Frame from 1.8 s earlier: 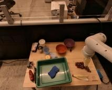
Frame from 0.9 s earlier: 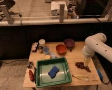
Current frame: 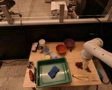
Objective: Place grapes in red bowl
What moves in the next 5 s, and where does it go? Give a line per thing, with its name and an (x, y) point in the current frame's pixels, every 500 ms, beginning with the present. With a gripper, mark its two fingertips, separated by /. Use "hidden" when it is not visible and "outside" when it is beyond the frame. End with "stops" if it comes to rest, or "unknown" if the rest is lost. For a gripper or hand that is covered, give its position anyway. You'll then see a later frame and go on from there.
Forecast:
bunch of dark red grapes: (83, 66) (83, 66) (83, 66) (83, 66) (83, 66) (83, 66) (83, 66) (83, 67) (83, 67) (83, 66) (81, 64)
robot's right gripper: (85, 68)/(81, 55) (84, 69)/(80, 57) (83, 69)/(80, 58) (83, 70)/(79, 59) (83, 70)/(79, 59) (82, 70)/(79, 60) (81, 70)/(78, 61) (81, 69)/(78, 62) (80, 67)/(79, 65) (81, 64)/(80, 63) (79, 61)/(79, 60)

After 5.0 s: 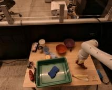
bunch of dark red grapes: (81, 64) (78, 61) (74, 59) (71, 57) (69, 55) (67, 53) (64, 50) (62, 49) (61, 48) (60, 47) (59, 47)
robot's right gripper: (79, 61)/(79, 60) (77, 58)/(77, 57) (75, 56)/(75, 55) (72, 55)/(71, 53) (69, 53)/(68, 51) (66, 50)/(66, 49) (64, 48)/(64, 47) (63, 46)/(62, 45) (61, 45)/(60, 44) (59, 44)/(59, 43) (59, 44)/(59, 43)

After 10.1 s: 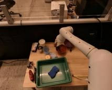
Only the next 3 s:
robot's right gripper: (57, 45)/(57, 43) (58, 45)/(57, 43) (58, 46)/(56, 43) (58, 46)/(56, 43) stops

